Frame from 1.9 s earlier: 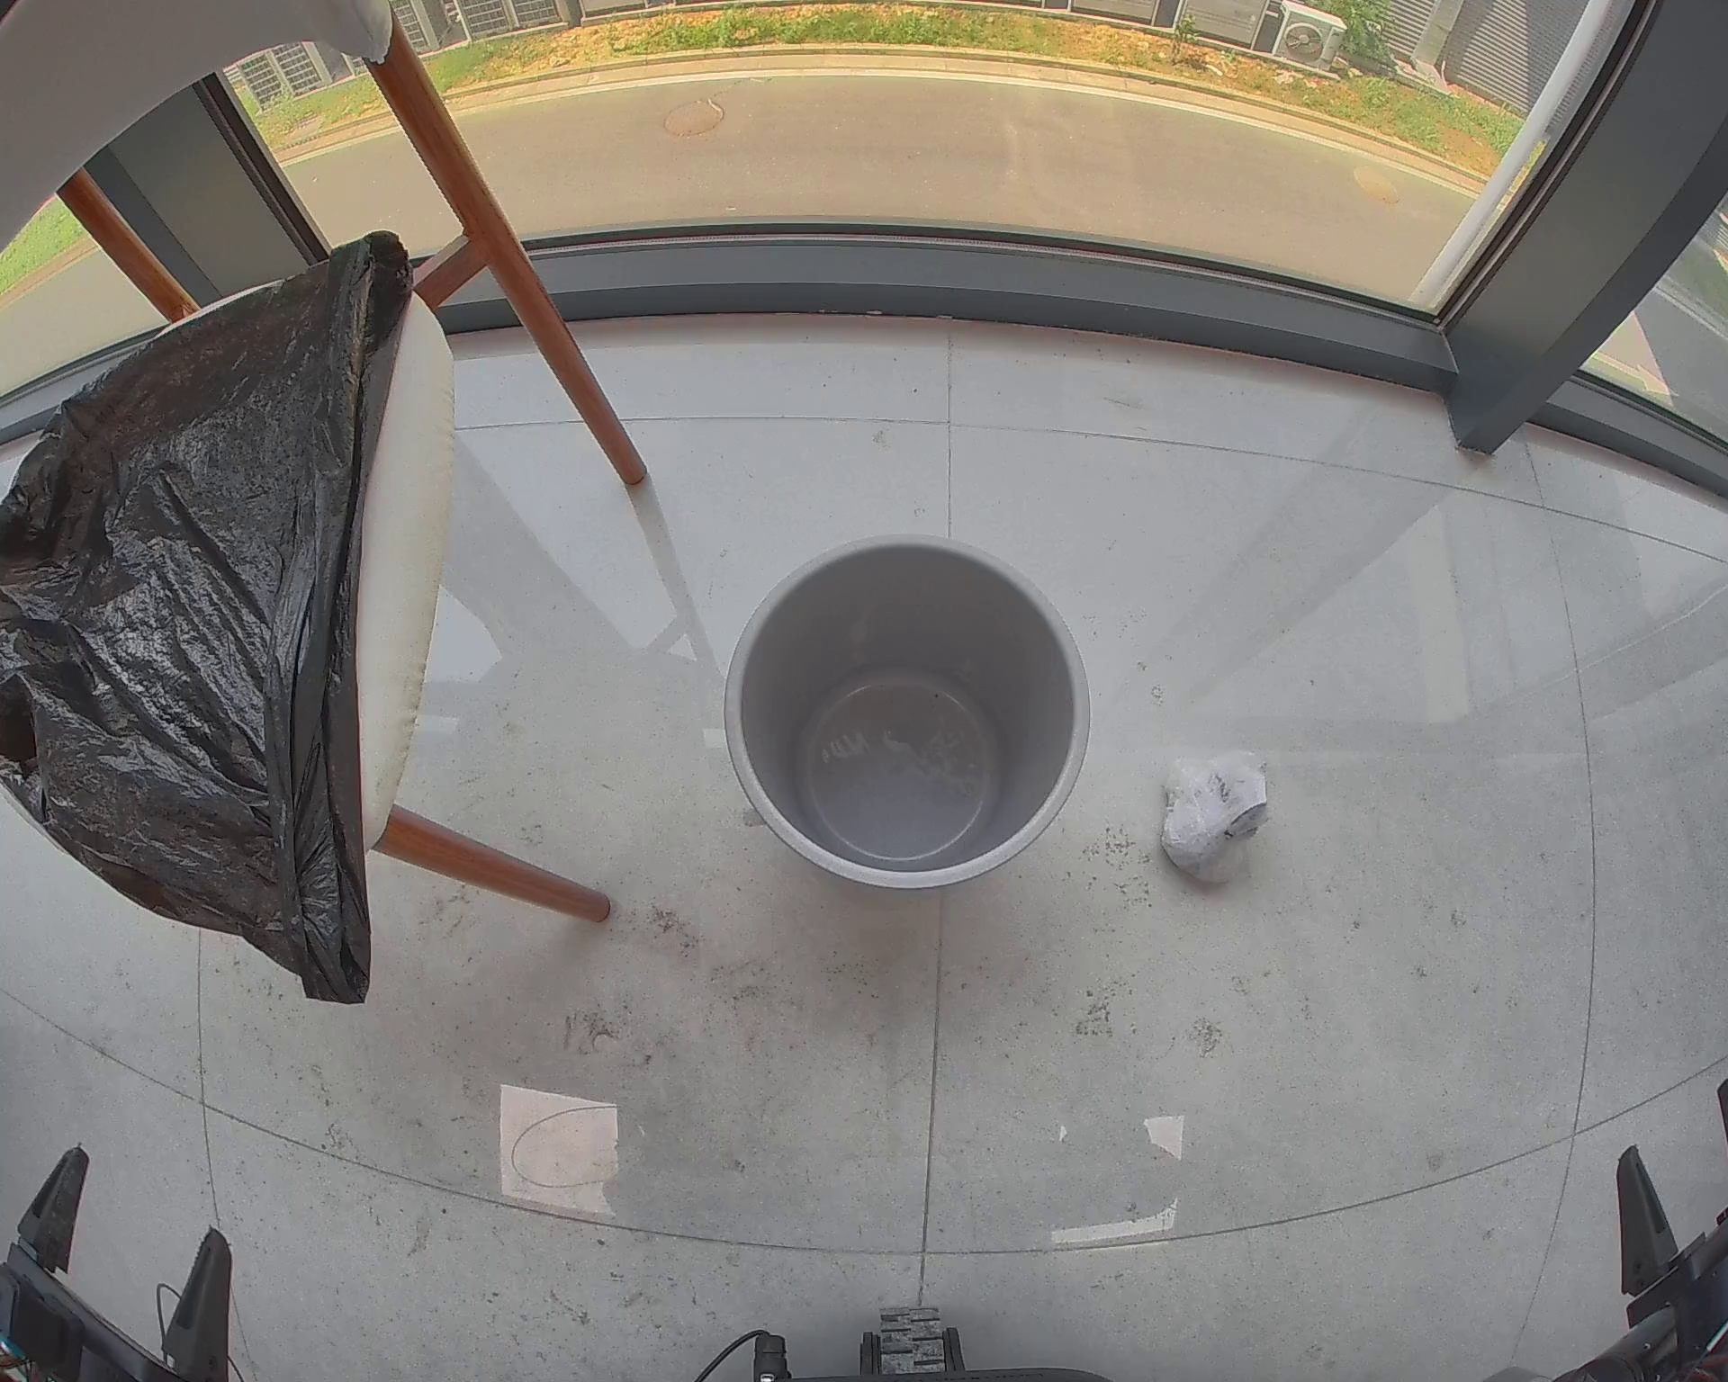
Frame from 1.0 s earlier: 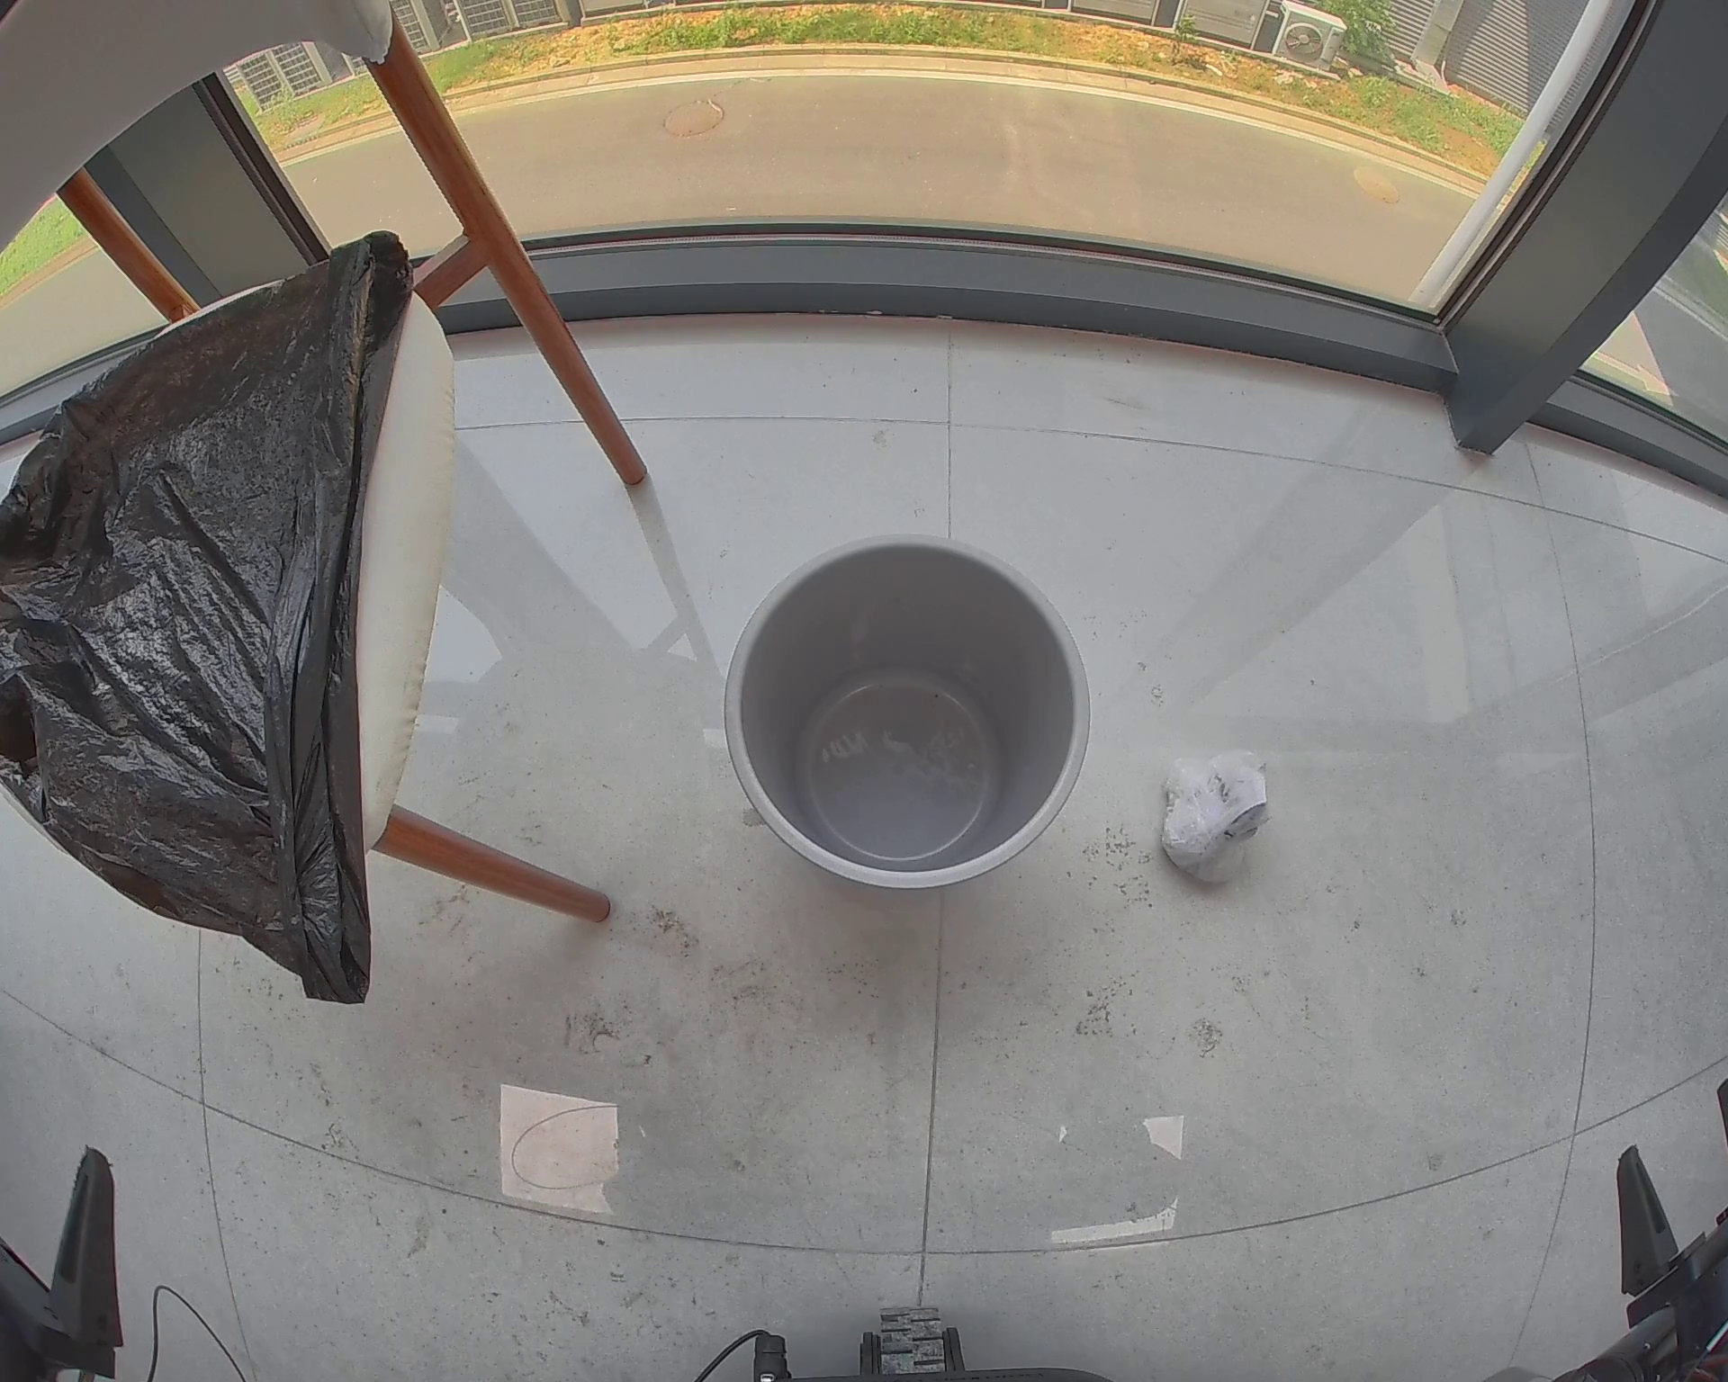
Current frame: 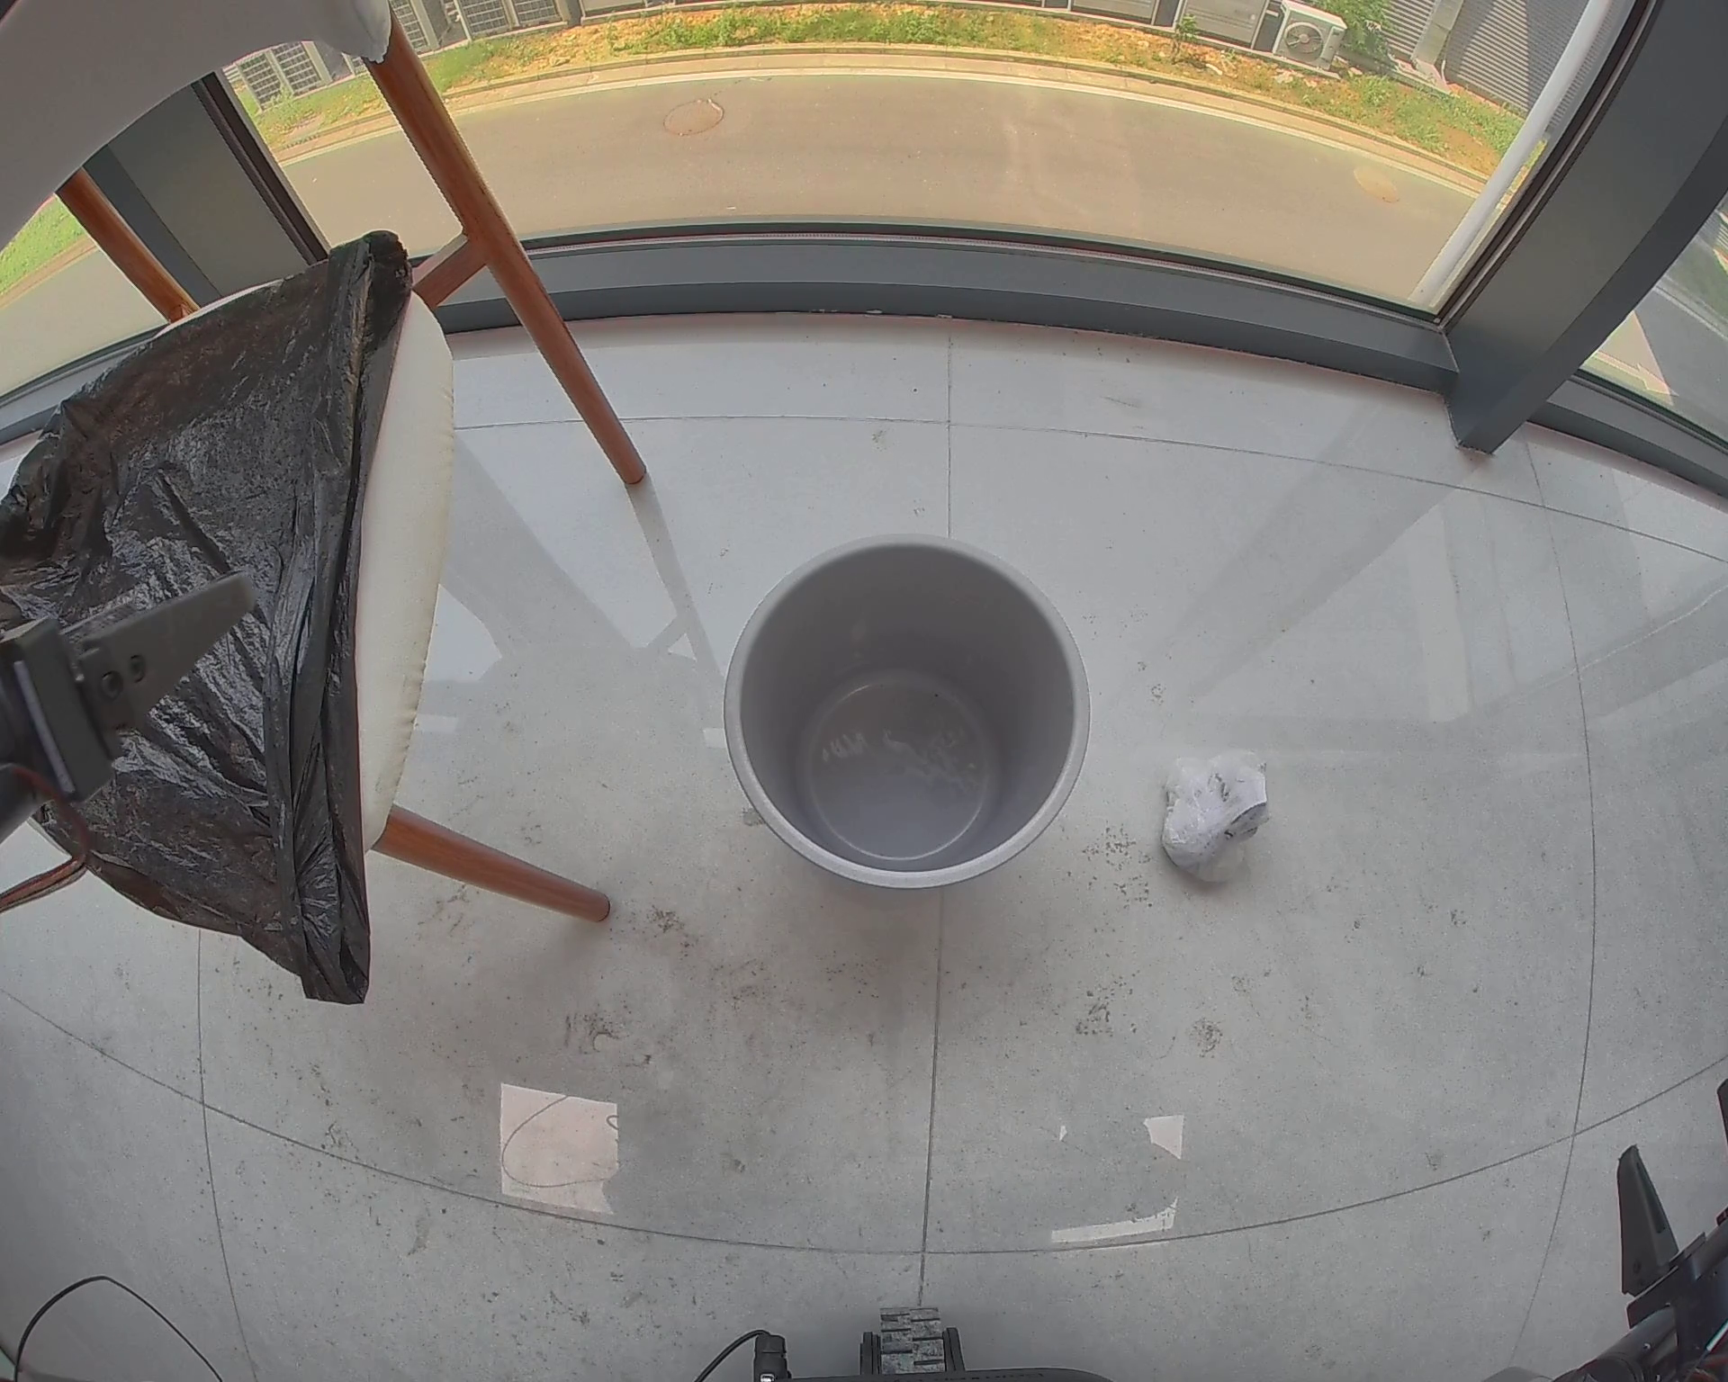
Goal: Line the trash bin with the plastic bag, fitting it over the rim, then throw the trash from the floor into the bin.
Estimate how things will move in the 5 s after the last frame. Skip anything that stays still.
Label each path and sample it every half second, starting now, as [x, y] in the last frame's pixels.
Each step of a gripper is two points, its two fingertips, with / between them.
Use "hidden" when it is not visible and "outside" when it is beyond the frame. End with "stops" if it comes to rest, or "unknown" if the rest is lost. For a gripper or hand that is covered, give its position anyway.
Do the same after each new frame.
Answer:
black plastic bag: [205, 615] [205, 615] [205, 612] [200, 607] [201, 590] [214, 612] [233, 656] [436, 661] [738, 715] [921, 846] [963, 873]
robot's left gripper: [138, 615]/[247, 588] [268, 578]/[395, 545] [315, 530]/[398, 506] [337, 538]/[348, 533] [258, 380]/[260, 372] [219, 361]/[215, 351] [228, 491]/[223, 483] [475, 580]/[471, 573] [960, 664]/[962, 658] [1093, 926]/[1101, 929] [1096, 900]/[1104, 903]
robot's right gripper: [1630, 1150]/[1721, 1091] [1631, 1150]/[1721, 1091] [1631, 1149]/[1721, 1091] [1631, 1149]/[1722, 1091] [1632, 1148]/[1721, 1091] [1632, 1148]/[1721, 1091] outside outside [1725, 537]/[1634, 761] [1412, 560]/[1458, 718] [1309, 696]/[1417, 762]

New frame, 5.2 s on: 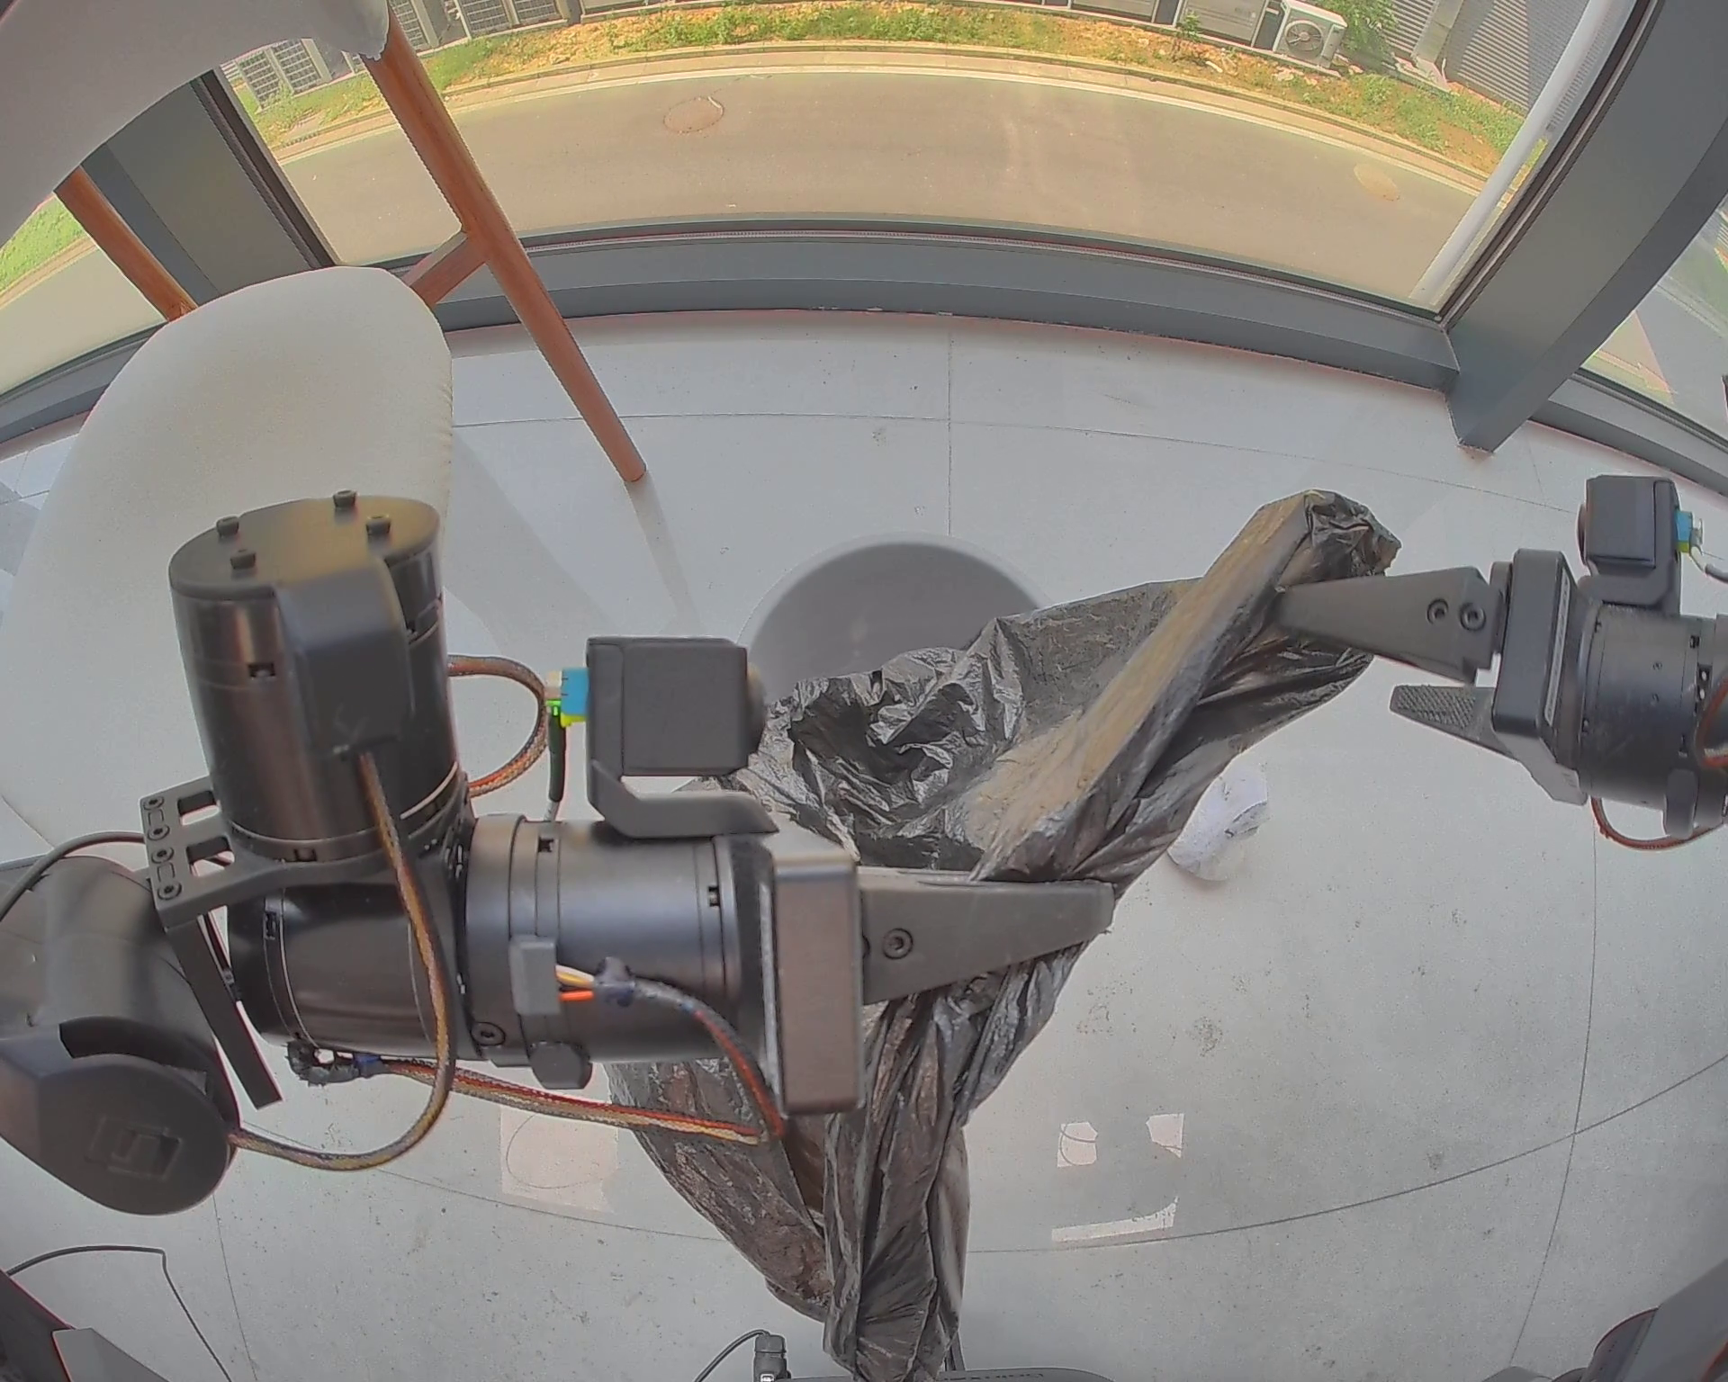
black plastic bag: [972, 877] [950, 842] [955, 838] [969, 832] [986, 782] [1004, 696] [1021, 659] [1021, 688] [1015, 703] [1009, 691] [1016, 688]
robot's left gripper: [1095, 903]/[1103, 905] [1104, 826]/[1113, 828] [1105, 813]/[1115, 814] [1123, 782]/[1132, 783] [1131, 685]/[1140, 684] [1027, 603]/[1184, 571] [934, 602]/[1072, 562] [891, 667]/[1023, 637] [933, 908]/[1070, 988] [935, 858]/[1084, 904] [945, 752]/[1087, 780]
robot's right gripper: [1288, 615]/[1400, 700] [1226, 617]/[1354, 691] [1120, 601]/[1262, 670] [1186, 626]/[1192, 629] [1199, 548]/[1205, 552] [1149, 475]/[1155, 479] [1101, 523]/[1107, 526] [1067, 722]/[1073, 724] [1059, 579]/[1065, 584] [1032, 590]/[1038, 594] [1037, 580]/[1043, 585]

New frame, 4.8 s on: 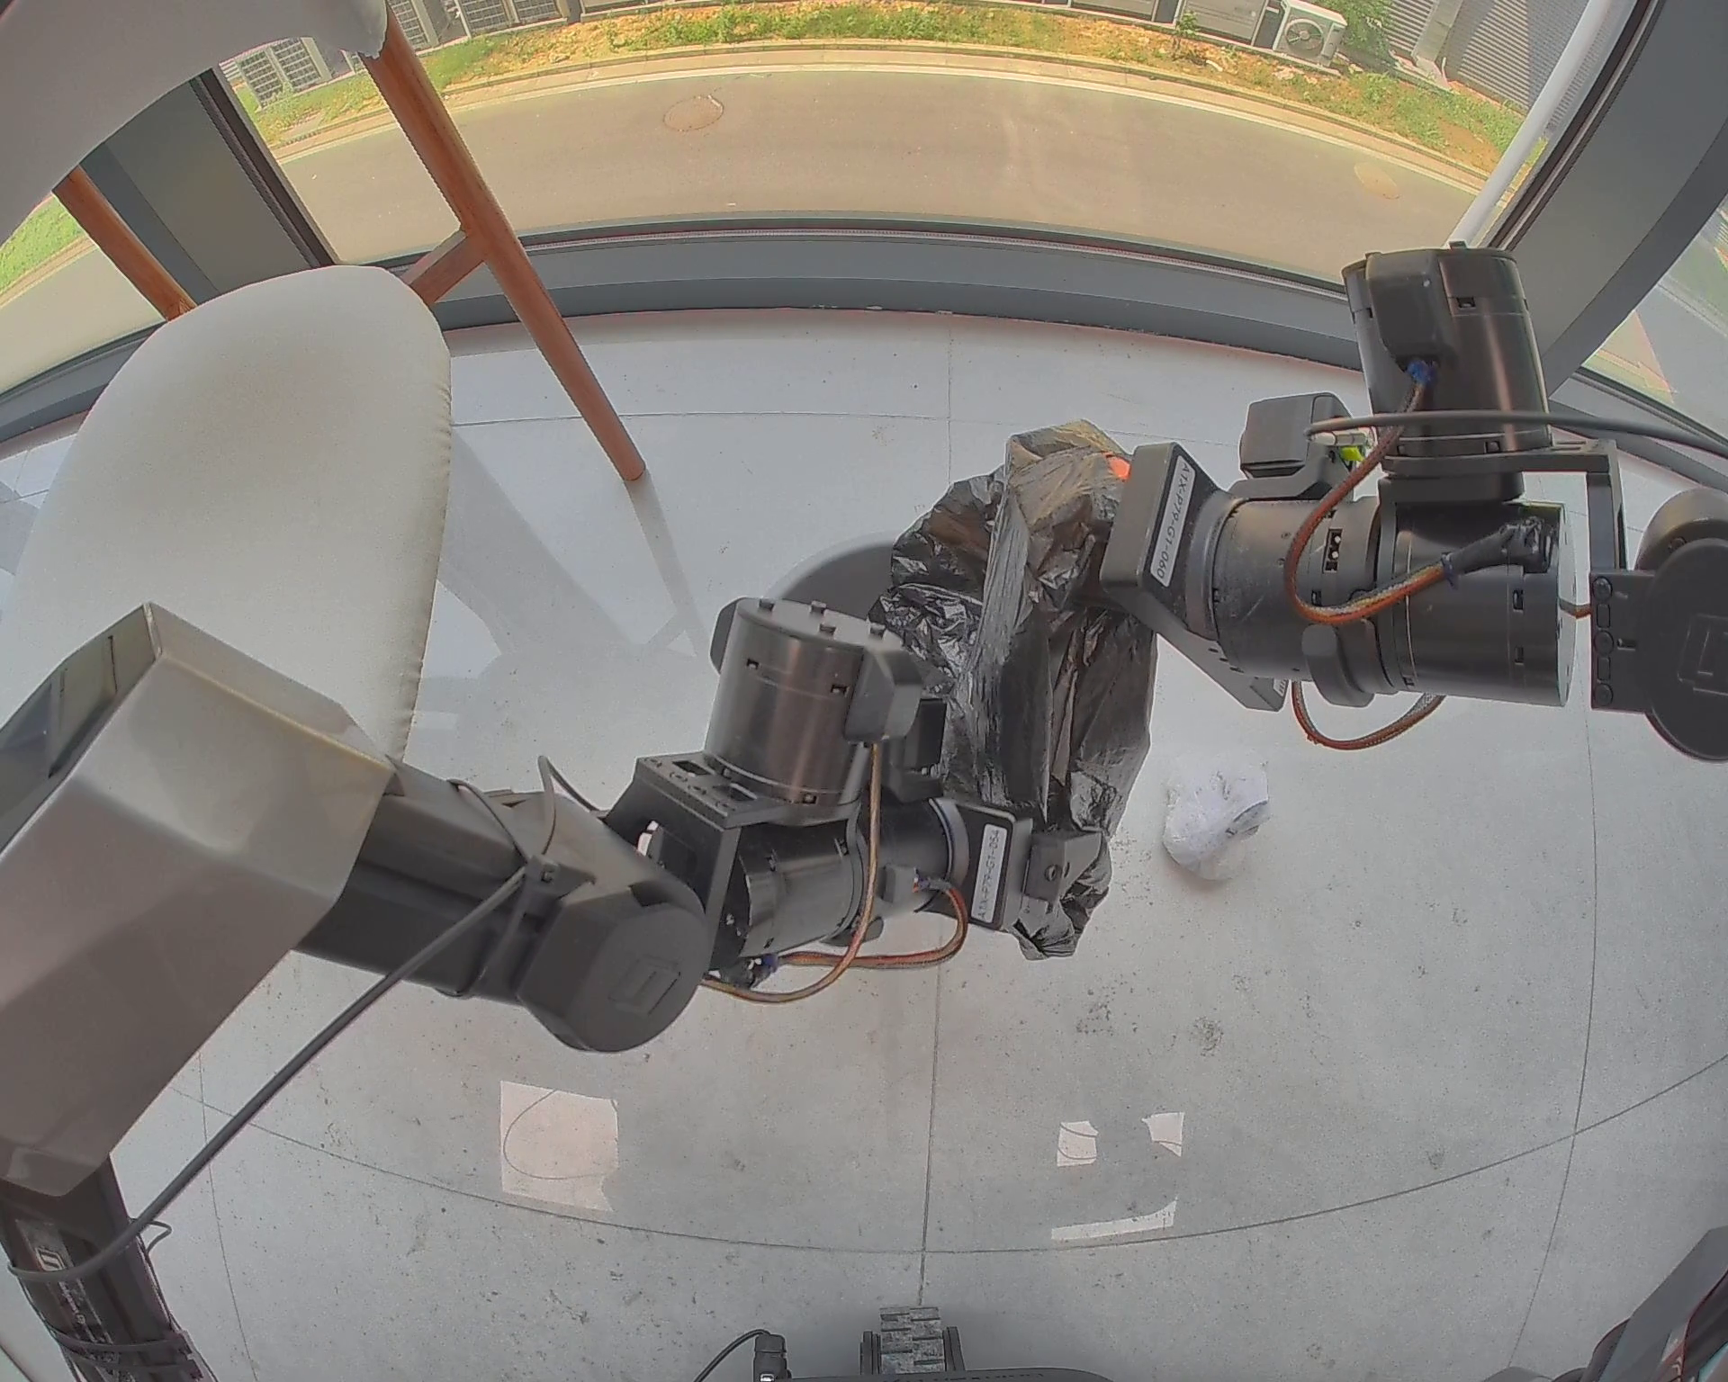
black plastic bag: [1012, 683] [1021, 696] [980, 756] [970, 729] [960, 708] [954, 711] [948, 714] [931, 726] [908, 744] [886, 761] [889, 770]
robot's left gripper: [933, 805]/[1086, 843] [1006, 780]/[1015, 782] [937, 839]/[945, 840] [844, 767]/[978, 774] [851, 723]/[1010, 732] [714, 682]/[867, 677] [727, 670]/[877, 667] [828, 700]/[834, 700] [789, 723]/[795, 722] stops
robot's right gripper: [1034, 582]/[1040, 587] [1041, 581]/[1047, 585] [1063, 578]/[1069, 582] [1045, 585]/[1051, 588] [1052, 593]/[1058, 596] [1063, 587]/[1070, 590] [1055, 579]/[1061, 582] [1038, 646]/[1044, 648] [974, 766]/[981, 768] [941, 716]/[947, 718] [905, 788]/[912, 789]

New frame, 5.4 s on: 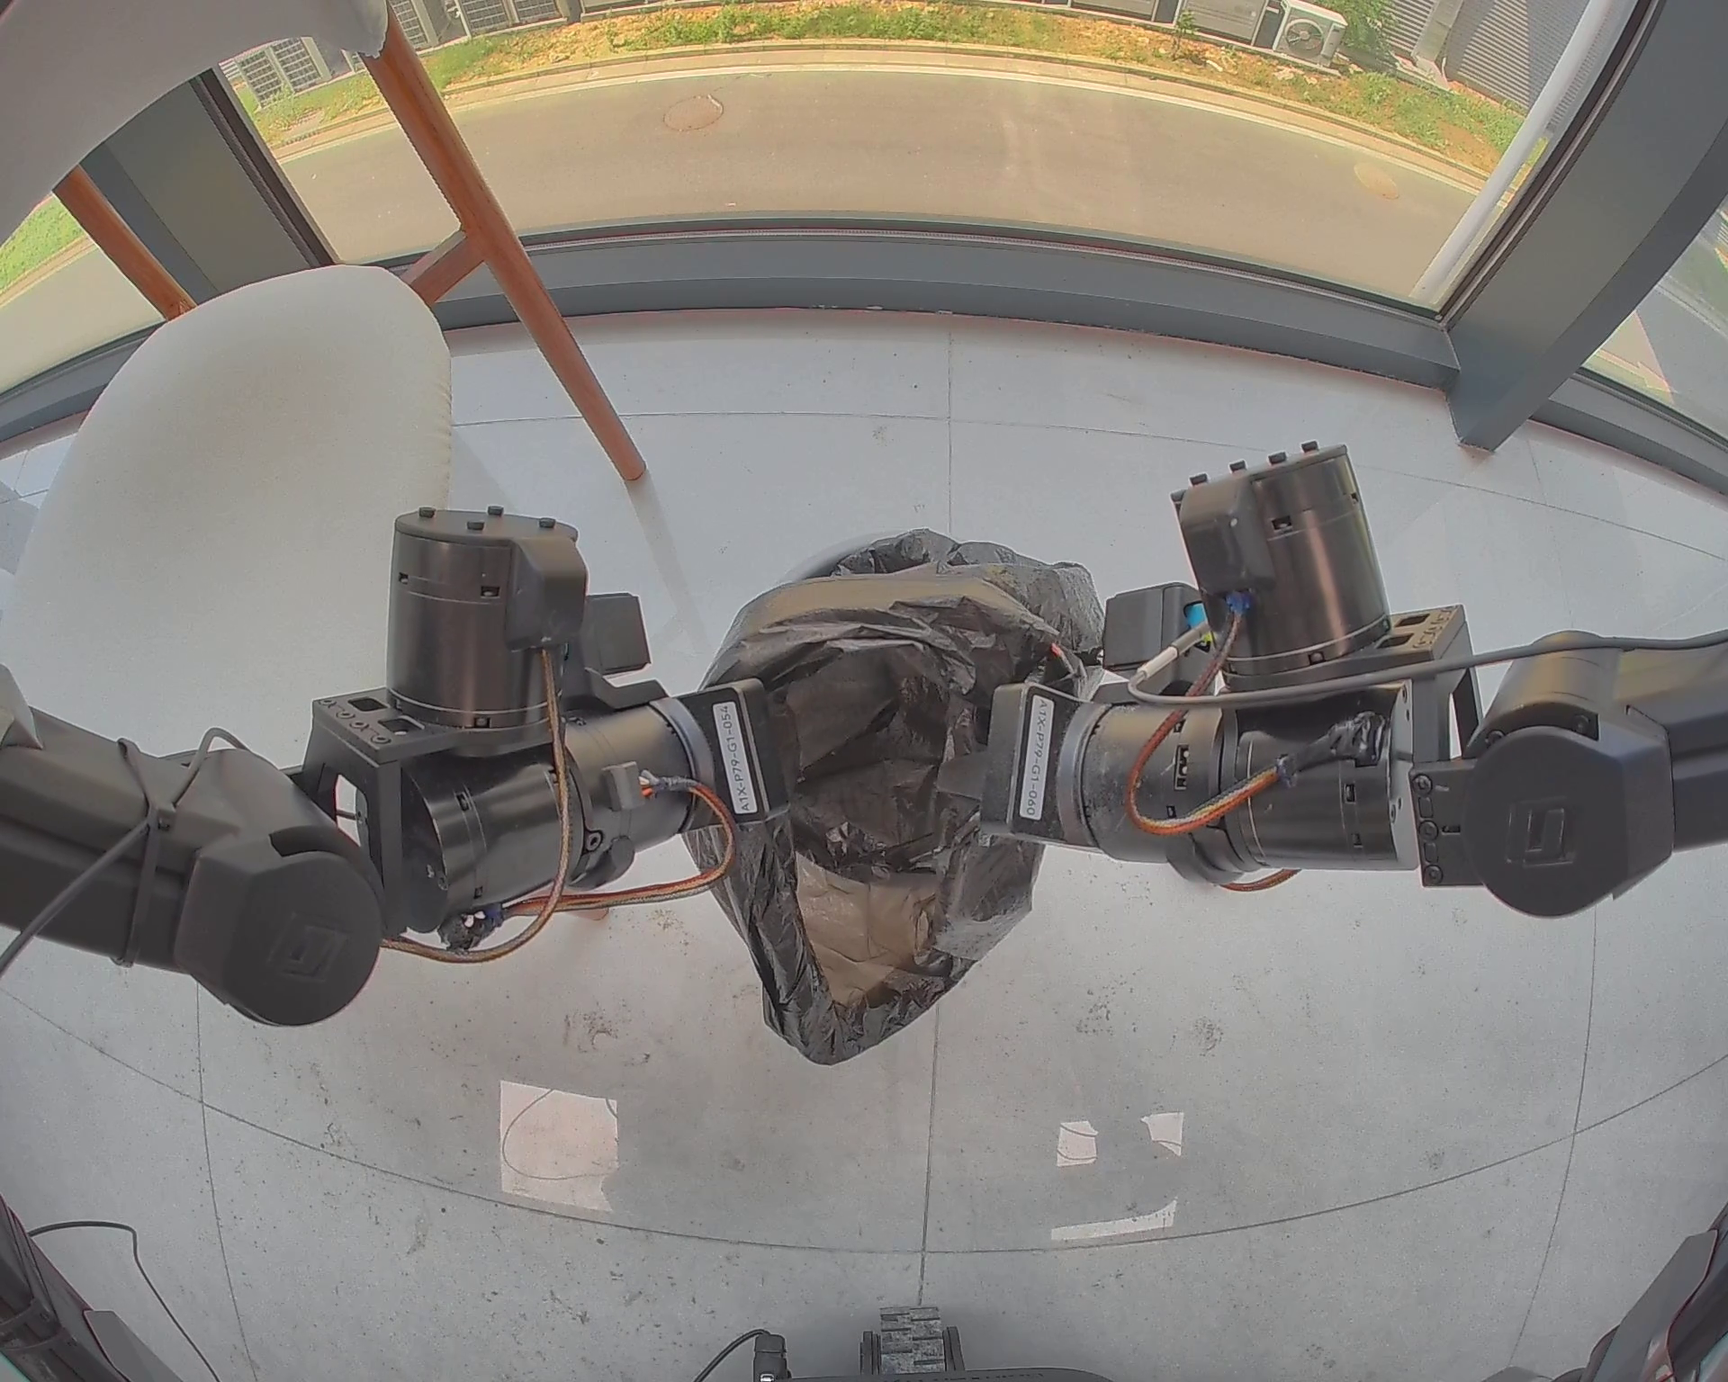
black plastic bag: [891, 777] [883, 775] [877, 756] [887, 713] [901, 684] [926, 674] [953, 669] [945, 665] [933, 659] [917, 655] [915, 659]
robot's left gripper: [778, 732]/[784, 731] [762, 728]/[769, 727] [738, 702]/[745, 700] [733, 570]/[739, 568] [754, 514]/[760, 511] [793, 461]/[799, 459] [831, 497]/[837, 495] [835, 491]/[840, 489] [759, 497]/[764, 495] [708, 553]/[742, 539] [688, 633]/[813, 591]
robot's right gripper: [943, 782]/[950, 784] [935, 749]/[941, 750] [935, 717]/[941, 719] [983, 653]/[989, 656] [1051, 616]/[1056, 618] [1084, 562]/[1089, 564] [1116, 547]/[1120, 548] [1038, 525]/[1125, 542] [1120, 478]/[1203, 507] [1190, 505]/[1271, 539] [1219, 502]/[1298, 537]

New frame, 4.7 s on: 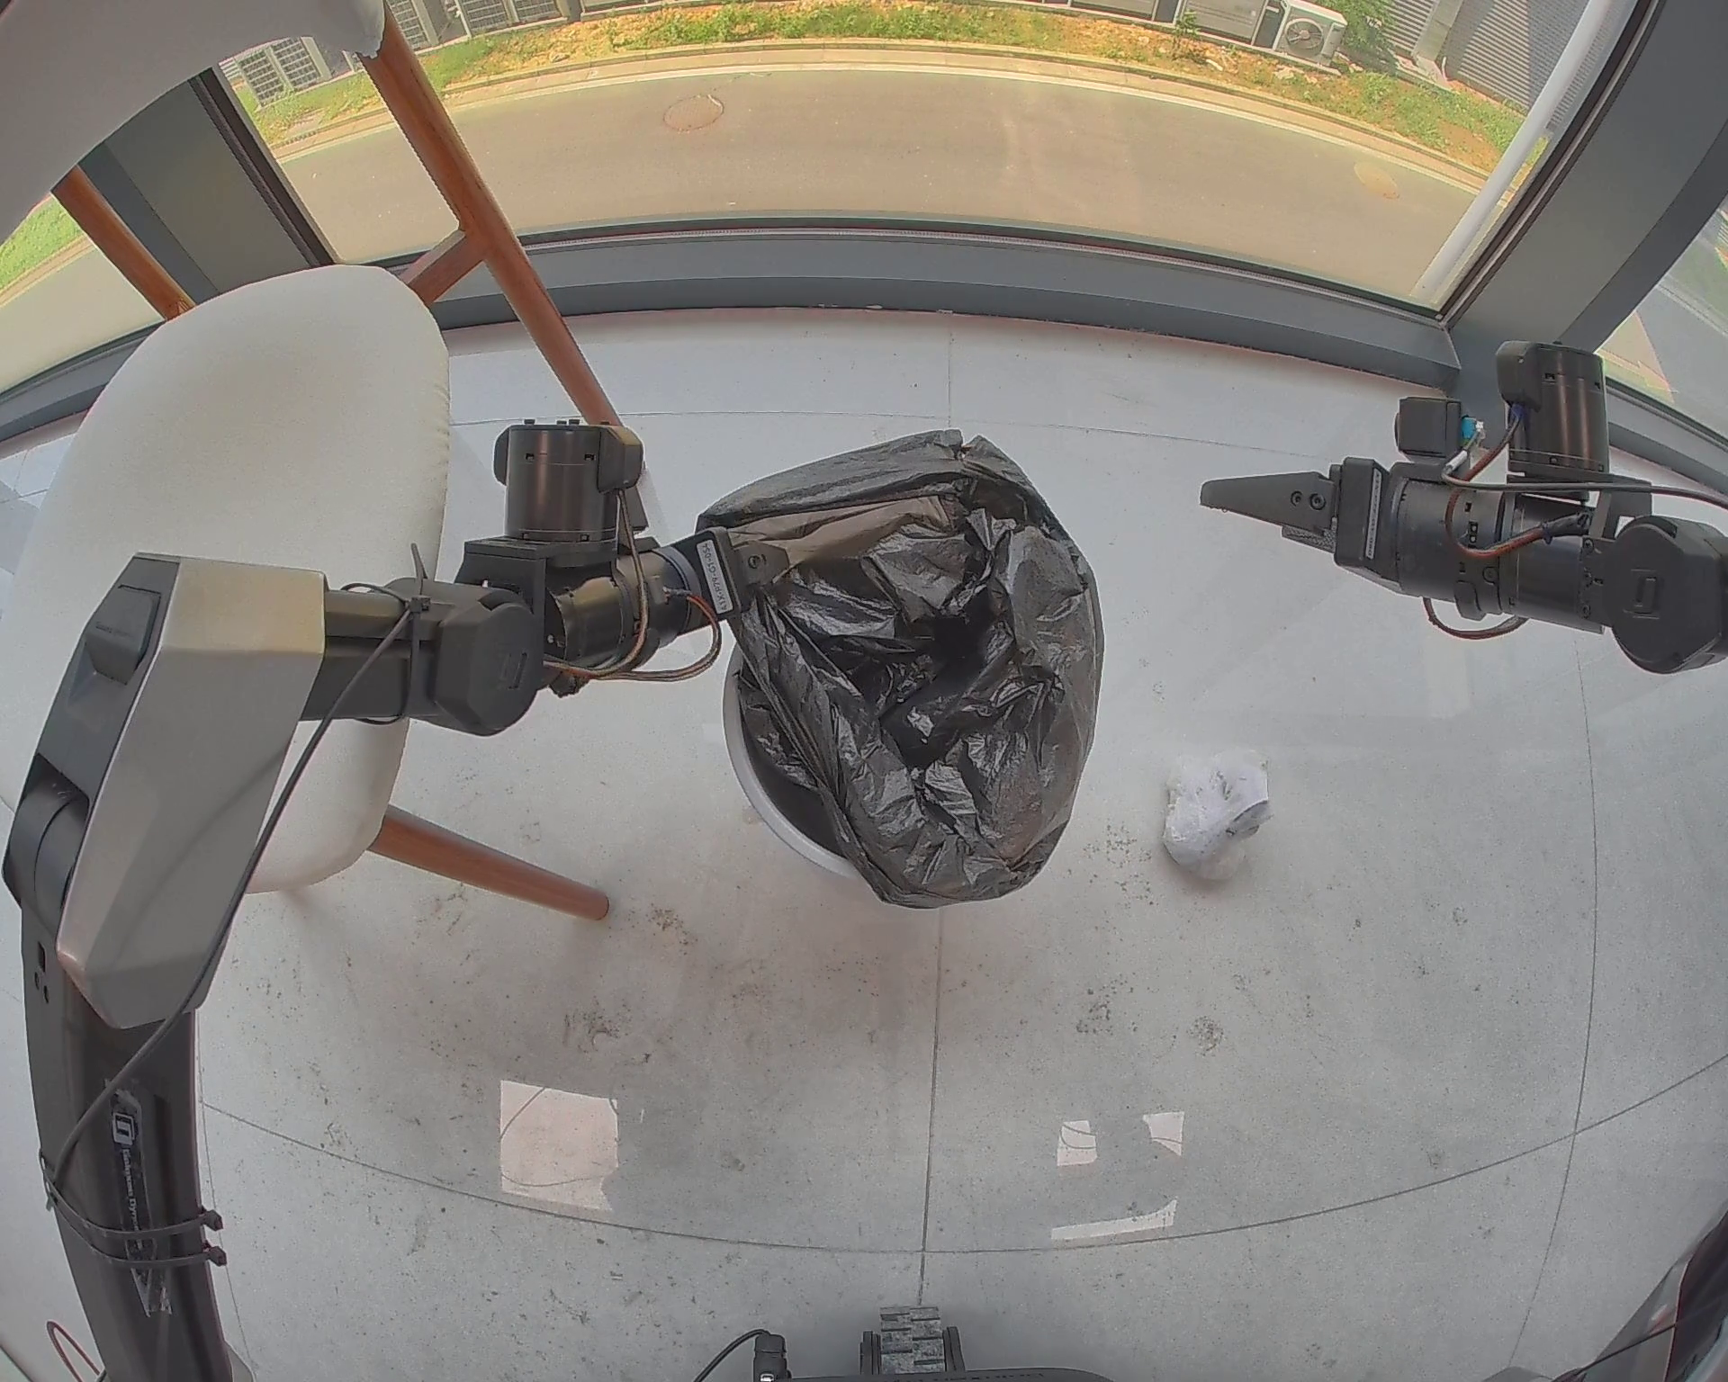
black plastic bag: [915, 659] [915, 659] [915, 659] [912, 670] [899, 690] [900, 706] stops
crumpled white trash: [1215, 815] [1215, 815] [1215, 815] [1215, 815] [1215, 815] [1215, 815] [1215, 815] [1216, 810] [1219, 783] [1212, 641] [1139, 450]
robot's left gripper: [669, 603]/[778, 562] [726, 651]/[859, 607] [780, 712]/[919, 680] [842, 721]/[847, 719] [711, 793]/[717, 792] [619, 755]/[755, 743] [617, 569]/[756, 554] [648, 597]/[793, 589] [588, 572]/[737, 557] [530, 567]/[677, 551] [457, 545]/[598, 523]
robot's right gripper: [1205, 498]/[1285, 533] [1220, 514]/[1300, 548] [1225, 520]/[1304, 554] [1227, 527]/[1307, 561] [1242, 529]/[1320, 563] [1306, 577]/[1381, 600] [1253, 712]/[1335, 728] [1222, 752]/[1303, 769] [1224, 801]/[1232, 802] [1271, 630]/[1278, 633] [1108, 408]/[1116, 416]

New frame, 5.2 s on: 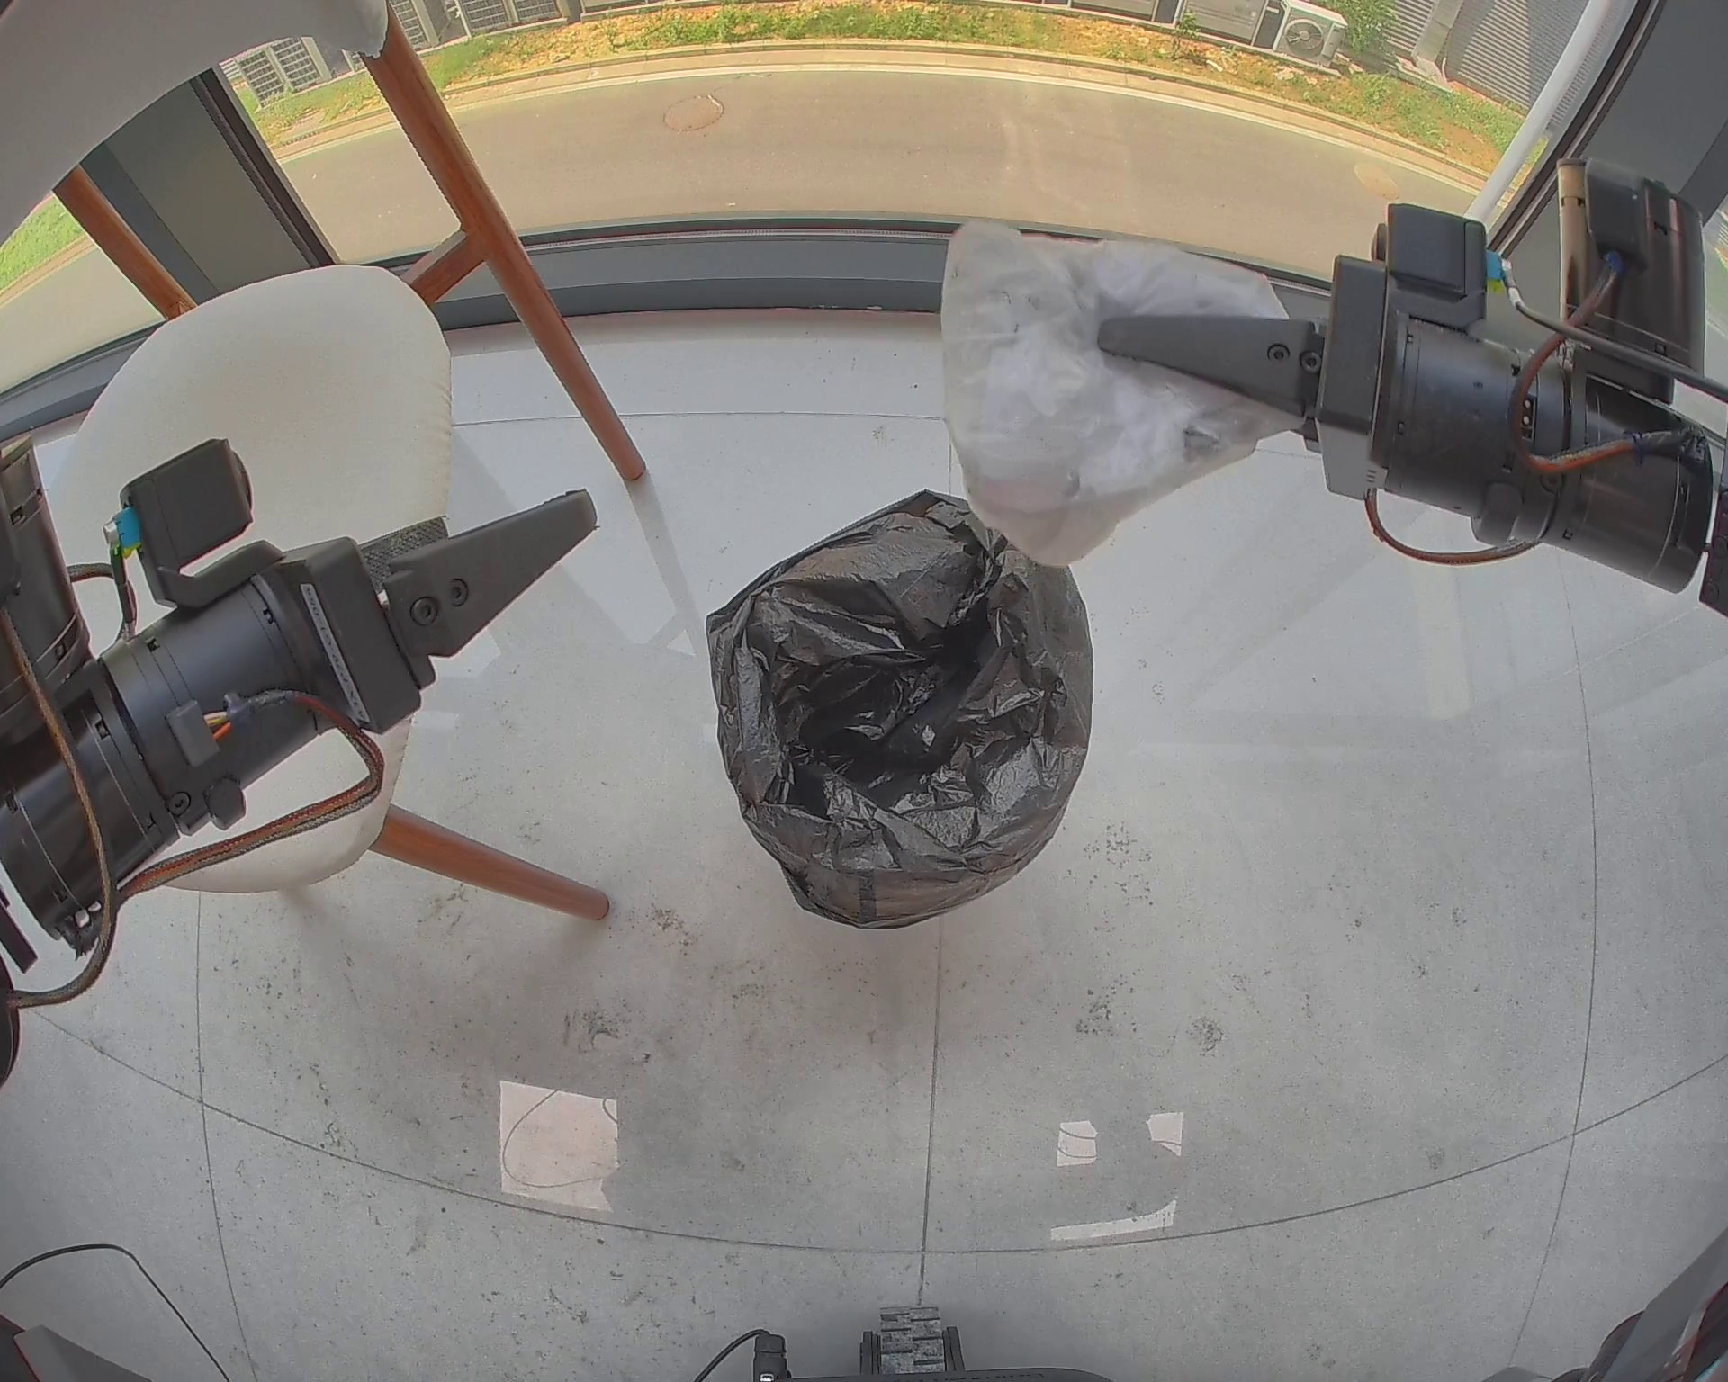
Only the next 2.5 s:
crumpled white trash: [1093, 381] [997, 583] [921, 745] stops
robot's left gripper: [443, 533]/[582, 510] [407, 509]/[541, 475] [73, 499]/[156, 422] outside/[58, 951] [74, 1137]/[194, 1185] [84, 1140]/[229, 1240]
robot's right gripper: [1103, 337]/[1111, 345] [1088, 187]/[1159, 324] [1501, 301]/[1532, 405] [1658, 922]/[1698, 862] [1643, 1126]/[1726, 1079] [1636, 1144]/[1726, 1091]

